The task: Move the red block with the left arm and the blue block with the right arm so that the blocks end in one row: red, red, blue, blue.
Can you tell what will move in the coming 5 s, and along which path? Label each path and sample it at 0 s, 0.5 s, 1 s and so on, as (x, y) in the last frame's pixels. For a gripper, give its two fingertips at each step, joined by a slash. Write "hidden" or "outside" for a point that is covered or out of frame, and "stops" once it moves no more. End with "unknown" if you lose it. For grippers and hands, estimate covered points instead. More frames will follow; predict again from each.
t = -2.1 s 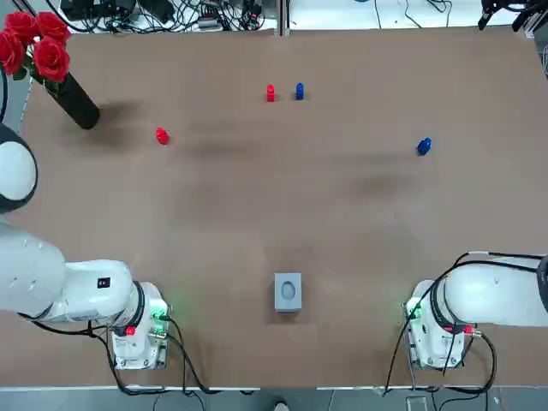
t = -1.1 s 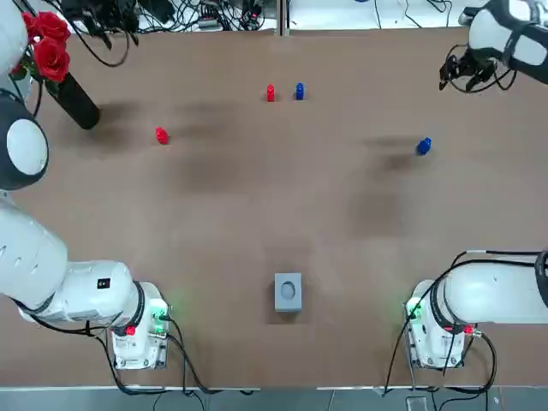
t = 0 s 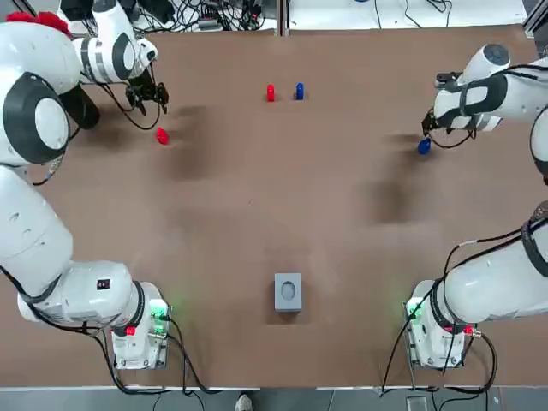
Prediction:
red block: (162, 135) (162, 136) (162, 136) (162, 132) (176, 121) (194, 110) (210, 101) (222, 94) (229, 91) (233, 90) (236, 90)
blue block: (424, 146) (424, 146) (424, 146) (424, 146) (424, 146) (423, 146) (420, 143) (409, 138) (392, 132) (377, 123) (363, 114)
left gripper: (145, 115)/(165, 112) (151, 125)/(165, 123) (157, 135)/(164, 134) (158, 131)/(164, 128) (171, 119)/(179, 116) (190, 109)/(197, 106) (205, 99)/(213, 97) (217, 91)/(226, 89) (224, 87)/(233, 85) (229, 87)/(237, 85) (232, 86)/(241, 85)
right gripper: (426, 136)/(448, 133) (423, 139)/(439, 138) (420, 142)/(431, 144) (420, 144)/(429, 145) (420, 144)/(429, 145) (420, 144)/(428, 145) (416, 141)/(425, 141) (405, 135)/(413, 136) (388, 129)/(397, 130) (374, 120)/(382, 121) (360, 111)/(368, 113)

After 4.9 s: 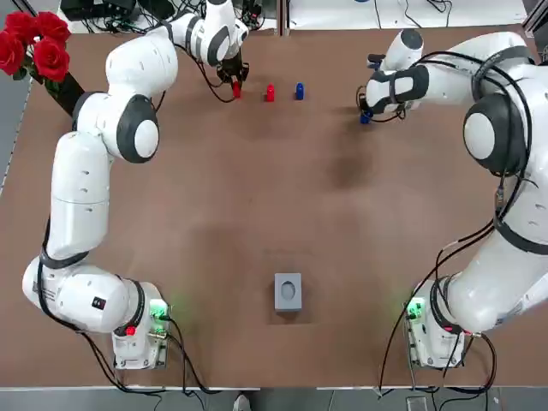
blue block: (366, 116) (353, 110) (343, 104) (336, 98) (331, 94) stops
left gripper: (232, 86)/(241, 85) (232, 86)/(241, 85) (233, 86)/(242, 85) (233, 87)/(243, 86) (225, 80)/(243, 78) (199, 55)/(224, 52) (148, 29)/(178, 27) (104, 22)/(138, 20) (86, 22)/(121, 19) (84, 17)/(119, 14) (84, 16)/(119, 13)
right gripper: (362, 112)/(371, 114) (349, 107)/(358, 108) (339, 101)/(348, 103) (333, 94)/(341, 96) (327, 91)/(336, 92) (324, 91)/(333, 93) (320, 90)/(336, 93) (328, 69)/(350, 75) (382, 38)/(409, 45) (456, 20)/(490, 26) (475, 23)/(509, 27)

